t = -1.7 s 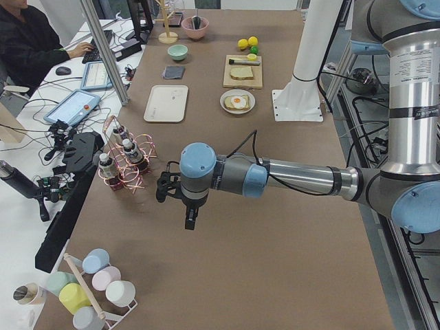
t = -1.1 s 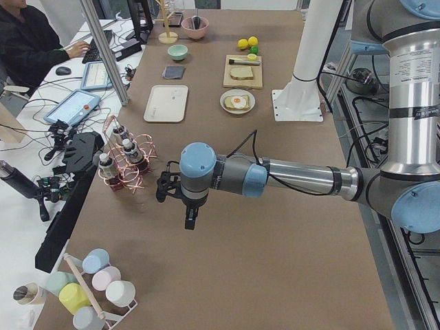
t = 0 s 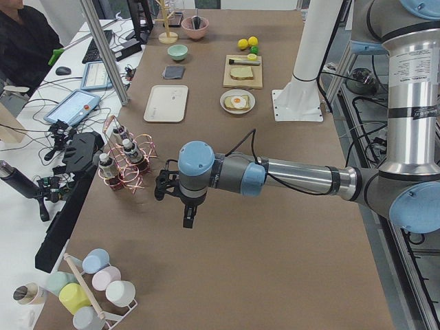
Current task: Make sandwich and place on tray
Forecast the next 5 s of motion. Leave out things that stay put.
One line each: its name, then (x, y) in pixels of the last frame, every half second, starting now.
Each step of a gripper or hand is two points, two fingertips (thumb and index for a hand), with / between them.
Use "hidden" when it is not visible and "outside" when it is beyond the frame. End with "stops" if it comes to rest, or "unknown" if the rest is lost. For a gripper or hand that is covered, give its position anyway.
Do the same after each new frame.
human hand (person's left) on the right: outside outside outside outside outside outside (52, 54)/(56, 52) (56, 51)/(60, 49) (58, 51)/(62, 50) (52, 60)/(56, 59) (45, 68)/(50, 69)
robot's left gripper: (189, 223)/(194, 199) (187, 223)/(192, 198) (186, 222)/(192, 197) (186, 222)/(192, 198) (186, 223)/(192, 199) (185, 223)/(192, 199) (184, 221)/(191, 197) (181, 215)/(189, 192) (179, 205)/(189, 184) (181, 187)/(191, 167) (186, 170)/(192, 150)
robot's right gripper: outside outside outside outside outside outside outside outside (207, 9)/(206, 4) (209, 20)/(208, 17) (214, 46)/(214, 42)

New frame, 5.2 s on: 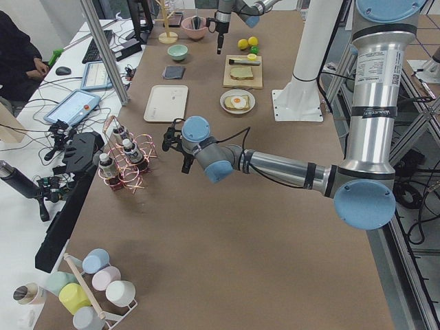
robot's right gripper: (219, 55)/(219, 51) (231, 64)/(231, 60) (236, 67)/(236, 61) (238, 68)/(238, 64) (240, 70)/(240, 66) (241, 71)/(241, 66) (240, 71)/(240, 67) (239, 71)/(239, 69) (238, 67)/(238, 67) (237, 64)/(237, 64) (234, 67)/(234, 67)

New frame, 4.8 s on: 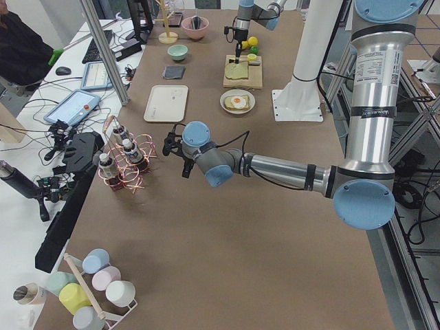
plain bread slice: (236, 70) (237, 80) (237, 89) (237, 94) stops
robot's left gripper: (187, 173)/(193, 154) (187, 175)/(193, 155) (187, 175)/(193, 156) (187, 176)/(193, 157) (186, 176)/(192, 157) (186, 176)/(192, 157) (185, 173)/(191, 154) (192, 155)/(195, 136) (202, 136)/(205, 119) (220, 127)/(222, 111) (234, 117)/(236, 107)
robot's right gripper: (236, 64)/(236, 64) (234, 72)/(234, 72) (237, 83)/(237, 83) (237, 87)/(237, 87) (238, 88)/(238, 88) (237, 89)/(237, 89) (234, 82)/(235, 82) (224, 70)/(226, 70) (216, 57)/(219, 56) (214, 51)/(216, 50) (213, 51)/(215, 49)

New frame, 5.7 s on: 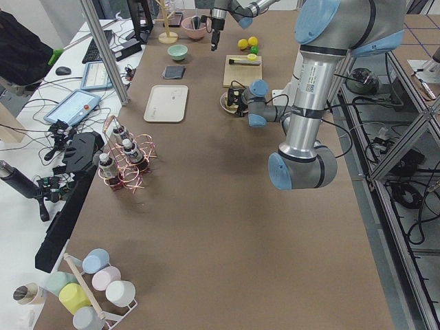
plain bread slice: (238, 98) (238, 98) (233, 94) (227, 89) (216, 85) (196, 81) (183, 86) (170, 91) (161, 96) (163, 98) (164, 98)
round white plate: (237, 102) (237, 102) (234, 98) (229, 94) (219, 89) (200, 85) (187, 90) (174, 95) (165, 100) (167, 103) (167, 103)
bread slice with fried egg: (237, 102) (237, 102) (233, 99) (228, 94) (219, 89) (199, 86) (186, 91) (173, 96) (164, 100) (166, 102) (167, 102)
robot's left gripper: (236, 113)/(237, 105) (236, 116)/(236, 108) (235, 114)/(235, 112) (233, 110)/(233, 110) (220, 101)/(220, 101) (203, 97)/(203, 96) (185, 102)/(185, 102) (174, 107)/(174, 107) (174, 112)/(173, 112) (175, 112)/(174, 110) (173, 113)/(168, 100)

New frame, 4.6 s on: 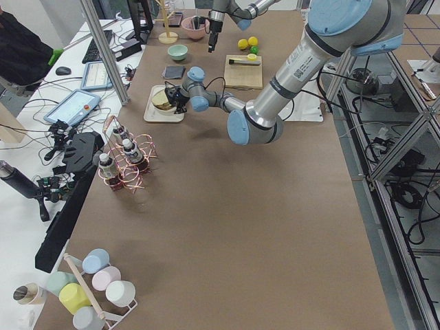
robot's left gripper: (175, 113)/(173, 108) (173, 113)/(168, 99) (177, 115)/(174, 100) (170, 126)/(171, 111) (155, 160)/(162, 142) (162, 196)/(168, 172) (180, 223)/(183, 197) (190, 236)/(191, 210) (191, 251)/(191, 224) (185, 242)/(185, 216) (184, 239)/(184, 213)
robot's right gripper: (210, 52)/(212, 50) (210, 52)/(212, 50) (208, 49)/(211, 48) (205, 40)/(207, 35) (208, 21)/(207, 13) (217, 6)/outside (224, 1)/outside outside stops

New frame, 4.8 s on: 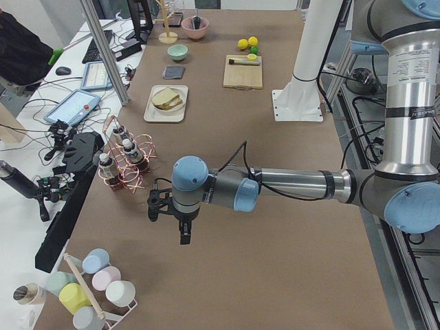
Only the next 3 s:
human hand (person's left) on the right: outside outside (66, 46)/(73, 44) (79, 42)/(89, 39) stops

